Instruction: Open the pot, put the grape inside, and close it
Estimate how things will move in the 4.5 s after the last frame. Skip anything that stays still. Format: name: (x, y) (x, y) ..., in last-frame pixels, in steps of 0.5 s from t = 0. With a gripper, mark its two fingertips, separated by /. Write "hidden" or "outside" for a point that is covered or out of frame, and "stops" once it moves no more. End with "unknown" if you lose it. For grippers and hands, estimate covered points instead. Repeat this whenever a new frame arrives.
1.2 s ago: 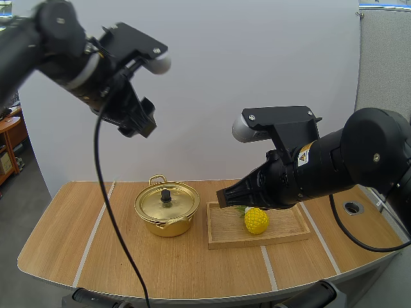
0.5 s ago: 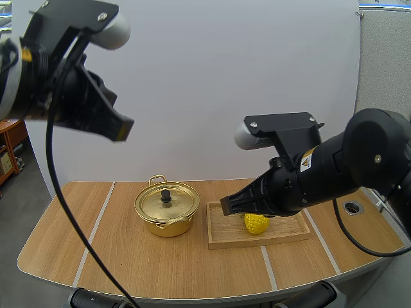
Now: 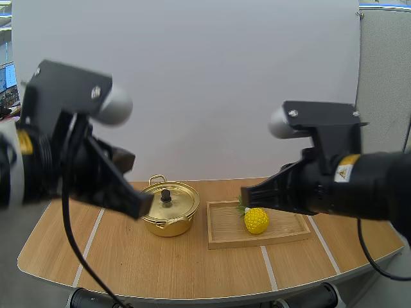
robot's left gripper: (132, 137)/(133, 137) (121, 137)/(121, 137) (106, 136)/(106, 136) (103, 155)/(103, 155) (106, 161)/(106, 161) (114, 192)/(114, 192) (123, 220)/(123, 220) stops
robot's right gripper: (268, 190)/(268, 190) (298, 124)/(298, 124) (290, 149)/(290, 149) (298, 146)/(298, 146) (284, 196)/(284, 196) (280, 220)/(280, 220) (280, 230)/(280, 230) stops

